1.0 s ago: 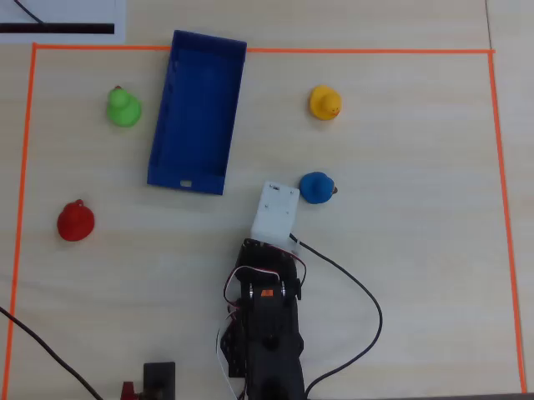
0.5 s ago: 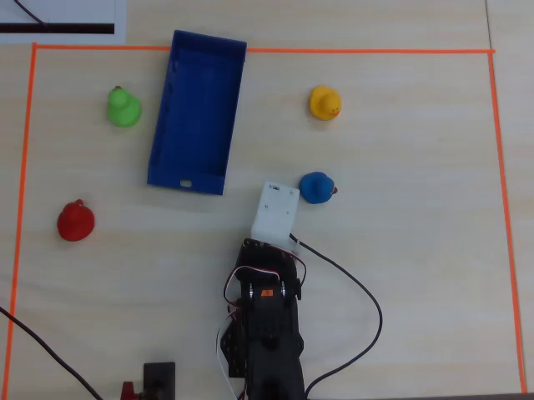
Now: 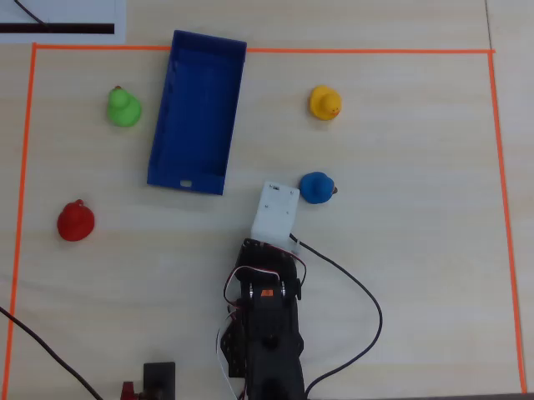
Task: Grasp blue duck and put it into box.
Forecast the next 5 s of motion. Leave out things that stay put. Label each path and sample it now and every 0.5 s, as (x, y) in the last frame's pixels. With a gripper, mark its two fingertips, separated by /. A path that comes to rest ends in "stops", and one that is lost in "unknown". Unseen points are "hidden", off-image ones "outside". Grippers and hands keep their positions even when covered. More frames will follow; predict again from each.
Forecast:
blue rubber duck: (317, 188) (317, 188) (317, 188) (317, 188) (317, 188) (317, 188) (317, 188) (317, 188) (308, 181) (293, 170) hidden
gripper: (262, 247)/(260, 246) (262, 247)/(260, 246) (262, 247)/(260, 247) (264, 247)/(257, 244) (360, 181)/(330, 157) (346, 199)/(317, 178) (336, 202)/(307, 180) (335, 193)/(308, 170) (335, 191)/(329, 186) (246, 154)/(243, 149) (204, 107)/(194, 96)

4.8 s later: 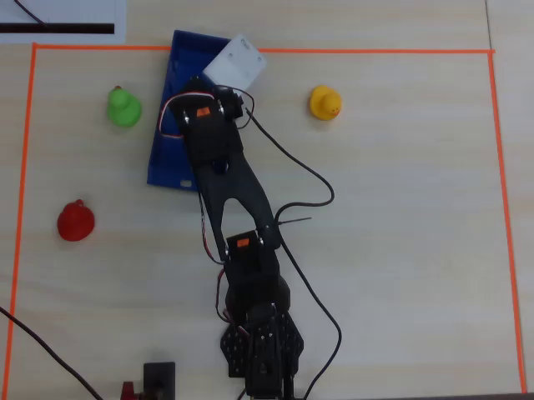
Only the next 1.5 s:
gripper: (201, 107)/(197, 103) (229, 107)/(207, 84) (263, 174)/(263, 174) (264, 236)/(264, 236)

